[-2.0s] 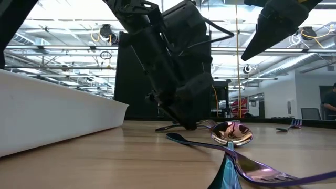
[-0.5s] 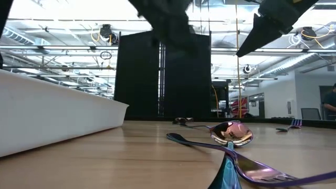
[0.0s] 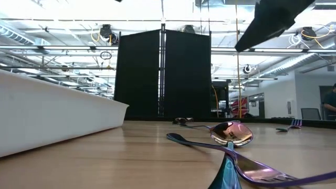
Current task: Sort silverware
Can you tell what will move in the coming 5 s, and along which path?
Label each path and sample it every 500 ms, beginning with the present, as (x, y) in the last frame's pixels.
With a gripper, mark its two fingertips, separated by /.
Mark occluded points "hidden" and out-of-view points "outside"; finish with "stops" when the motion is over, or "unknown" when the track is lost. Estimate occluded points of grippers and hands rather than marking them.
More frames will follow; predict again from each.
robot's right gripper: (236, 49)/(238, 51) outside outside outside outside outside outside outside outside outside outside

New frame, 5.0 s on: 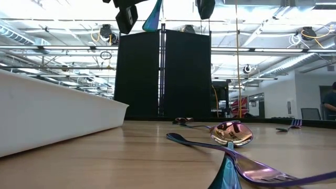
iridescent fork with teal handle: (159, 2) (132, 3) (45, 30) (3, 57) hidden hidden hidden hidden hidden hidden hidden
robot's left gripper: outside outside (70, 28)/(70, 28) outside outside outside outside outside outside outside outside
robot's right gripper: outside outside/(191, 11) outside/(198, 10) outside/(202, 3) outside outside outside outside outside outside outside

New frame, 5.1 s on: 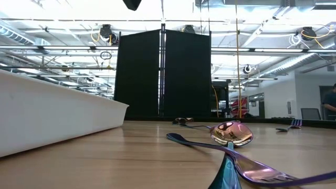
iridescent fork with teal handle: hidden hidden hidden hidden hidden (231, 8) (229, 9) (223, 10) (219, 11) (213, 17) (208, 22)
robot's left gripper: outside outside outside outside outside outside (205, 3)/outside outside (202, 1)/outside outside outside
robot's right gripper: outside outside outside outside outside outside outside outside outside (206, 0)/(207, 1) outside

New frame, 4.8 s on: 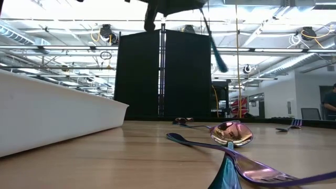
iridescent fork with teal handle: (207, 24) (209, 21) (210, 18) (210, 16) (208, 14) (206, 8) (204, 3) (204, 5) (190, 10) (118, 27) (39, 41)
robot's left gripper: outside outside outside outside outside outside outside outside outside (141, 31)/(141, 31) (53, 41)/(53, 41)

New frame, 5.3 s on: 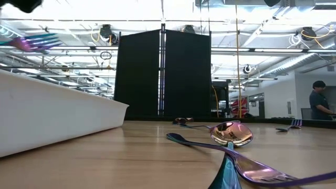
iridescent fork with teal handle: (8, 44) (2, 51) (2, 62) (2, 68) (3, 69) hidden hidden hidden hidden hidden hidden
robot's left gripper: (3, 42)/(3, 42) outside outside outside outside outside outside outside outside (183, 69)/(187, 65) (193, 99)/(198, 98)
robot's right gripper: outside outside outside outside outside outside outside outside outside outside/(272, 4) outside/(275, 11)

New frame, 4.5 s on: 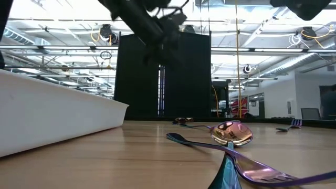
purple fork with gold tines: (182, 121) (182, 121) (182, 121) (182, 121) (181, 121) (194, 112) (207, 83) (205, 60) hidden hidden (79, 41)
robot's left gripper: (183, 69)/(187, 65) (193, 99)/(198, 98) (187, 111)/(192, 111) (183, 119)/(187, 118) (178, 122)/(183, 122) (187, 116)/(188, 116) (210, 84)/(210, 84) (194, 44)/(194, 44) outside outside (79, 40)/(79, 40)
robot's right gripper: outside/(272, 4) outside/(275, 11) outside/(293, 8) outside/(292, 3) outside/(278, 3) outside/(278, 3) outside outside outside outside outside

